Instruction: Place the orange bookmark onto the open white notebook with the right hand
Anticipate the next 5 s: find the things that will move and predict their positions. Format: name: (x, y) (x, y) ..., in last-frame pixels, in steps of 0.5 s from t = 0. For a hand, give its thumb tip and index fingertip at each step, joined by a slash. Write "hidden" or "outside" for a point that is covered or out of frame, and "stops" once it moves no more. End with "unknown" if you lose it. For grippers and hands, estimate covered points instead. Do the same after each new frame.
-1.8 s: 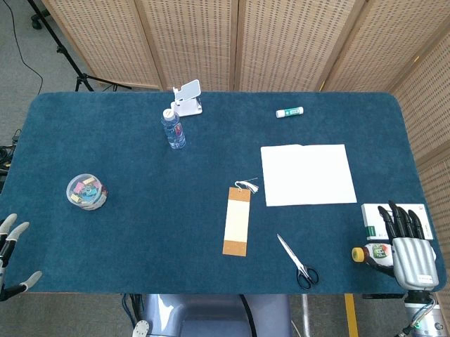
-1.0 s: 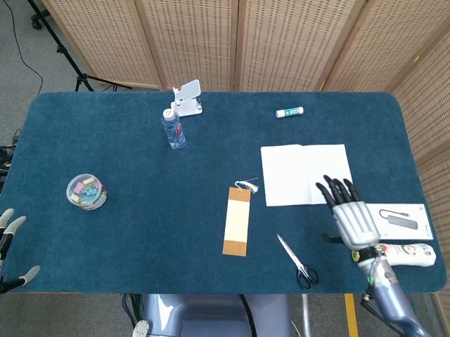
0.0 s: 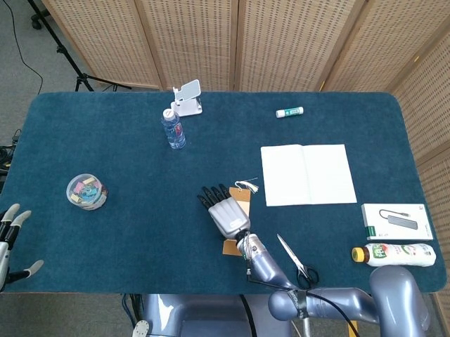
orange bookmark with tassel: (237, 220) (239, 220) (243, 220) (257, 217) (264, 215) stops
right robot hand: (220, 230)/(198, 196) (224, 237)/(203, 206) (231, 242)/(211, 214) (250, 236)/(237, 208) (262, 230)/(249, 201) (265, 230)/(254, 198) (266, 234)/(260, 197) (266, 238)/(267, 203) (271, 240)/(275, 208) stops

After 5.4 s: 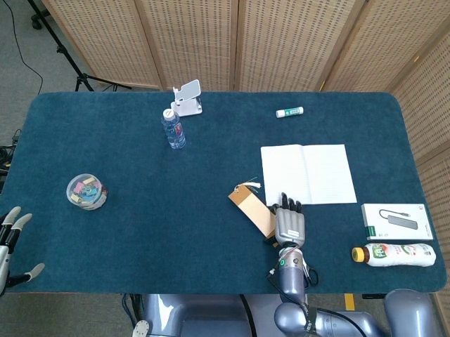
orange bookmark with tassel: (259, 215) (253, 224) (266, 180) (302, 145) (323, 151) (326, 164) (318, 164) (314, 164) stops
left robot hand: (44, 264)/(32, 214) (44, 264)/(31, 214) (43, 264)/(31, 214) (44, 263)/(32, 213) (46, 263)/(34, 214) (46, 264)/(34, 214) (47, 264)/(36, 215) (48, 265)/(38, 215) (50, 266)/(41, 216) stops
right robot hand: (266, 239)/(270, 209) (259, 236)/(264, 213) (270, 194)/(279, 173) (302, 160)/(315, 145) (323, 165)/(336, 152) (326, 180)/(338, 167) (316, 186)/(332, 166) (313, 183)/(324, 161) (322, 180)/(321, 164) (328, 192)/(324, 174) (326, 198)/(322, 180)

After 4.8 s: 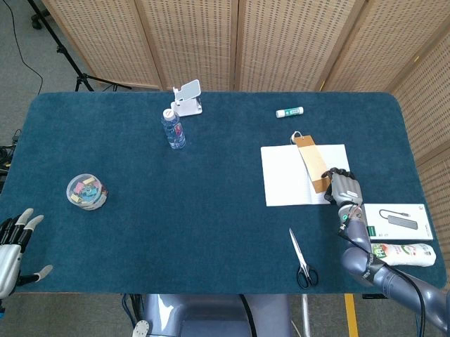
orange bookmark with tassel: (314, 164) (314, 167) (314, 171) (311, 173) (311, 171) (311, 171) (311, 171) (311, 171) (315, 172) (320, 173) (322, 173)
right robot hand: (327, 194)/(322, 176) (326, 203)/(322, 185) (322, 207)/(321, 187) (317, 211)/(317, 192) (316, 206)/(316, 188) (309, 190)/(304, 168) (307, 175)/(298, 156) (310, 173)/(303, 155) (313, 175)/(307, 158) (317, 176)/(313, 159) (317, 178)/(315, 159)

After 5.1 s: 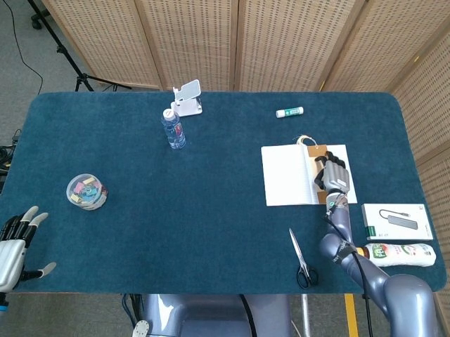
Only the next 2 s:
right robot hand: (316, 179)/(315, 159) (312, 180)/(313, 160) (308, 179)/(309, 159) (305, 179)/(305, 159) (303, 175)/(304, 155)

